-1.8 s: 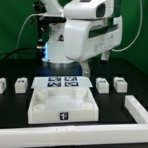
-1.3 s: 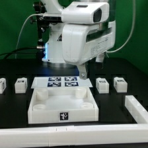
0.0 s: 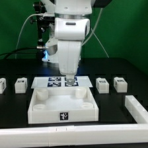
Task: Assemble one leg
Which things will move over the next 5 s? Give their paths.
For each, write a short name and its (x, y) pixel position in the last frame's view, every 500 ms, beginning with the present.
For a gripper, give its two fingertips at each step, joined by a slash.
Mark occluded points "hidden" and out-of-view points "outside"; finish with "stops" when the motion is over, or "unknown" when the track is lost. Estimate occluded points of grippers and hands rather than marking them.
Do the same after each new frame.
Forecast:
white square tabletop: (63, 105) (63, 105) (63, 105) (63, 105) (64, 104) (65, 104) (65, 104) (75, 106) (85, 109) (91, 111) (100, 112)
gripper: (70, 83)/(73, 73) (64, 86)/(64, 75) (64, 87)/(62, 77) (64, 95)/(61, 84) (64, 97)/(61, 85) (62, 92)/(62, 90) (62, 92)/(62, 90) (69, 93)/(69, 92) (81, 96)/(81, 95) (87, 97)/(86, 96) (94, 99)/(94, 98)

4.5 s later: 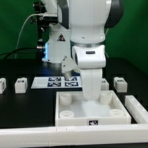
white square tabletop: (91, 111) (100, 112) (103, 113) stops
gripper: (87, 97)/(86, 96) (94, 99)/(94, 98) (97, 100)/(96, 98) (97, 102)/(94, 92) (95, 90)/(94, 80) (94, 90)/(94, 80) (92, 90)/(98, 80) (93, 85)/(113, 80) (109, 82)/(130, 80) (113, 82)/(135, 80) (113, 81)/(134, 80)

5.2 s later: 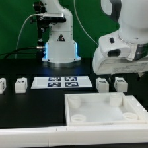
white table leg with tags: (120, 85) (120, 85) (120, 85) (120, 85) (120, 85) (121, 85) (121, 85) (121, 85) (121, 82) (117, 69) (115, 68)
gripper: (114, 80)/(135, 79) (113, 83)/(134, 81) (114, 82)/(134, 80) (115, 81)/(135, 79) (114, 82)/(134, 80) (115, 83)/(134, 81) (114, 85)/(134, 84) (119, 85)/(128, 85) (119, 85)/(127, 84) (114, 69)/(124, 69) (112, 69)/(122, 69)

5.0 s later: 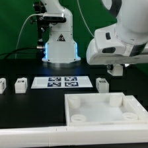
white table leg with tags: (115, 68) (111, 67) (106, 66) (103, 66) (109, 70) (114, 74) (119, 77) (125, 80) (130, 83) (133, 86) (133, 87)
gripper: (112, 69)/(122, 69) (105, 67)/(115, 66) (100, 65)/(110, 64) (98, 62)/(109, 61) (108, 66)/(120, 64) (108, 67)/(120, 66) (114, 71)/(127, 70) (116, 73)/(129, 71) (124, 76)/(138, 74) (124, 77)/(138, 75) (125, 79)/(139, 77)

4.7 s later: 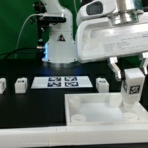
white table leg with tags: (133, 87) (133, 87) (134, 90) (134, 94) (133, 94) (133, 96) (132, 97) (132, 99) (132, 101) (133, 101) (135, 102)
gripper: (124, 79)/(138, 76) (125, 79)/(139, 77) (126, 81)/(140, 79) (125, 84)/(139, 82) (125, 84)/(138, 82) (124, 86)/(138, 84) (125, 86)/(138, 84) (123, 91)/(136, 89) (125, 92)/(138, 90) (125, 92)/(138, 90) (115, 89)/(143, 86)

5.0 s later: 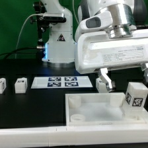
gripper: (115, 89)/(143, 86) (115, 81)/(145, 77) (118, 74)/outside (120, 76)/outside (117, 81)/(147, 75) (118, 80)/outside (119, 85)/outside (121, 90)/outside (119, 97)/outside (125, 96)/(139, 94) (124, 96)/(138, 94)

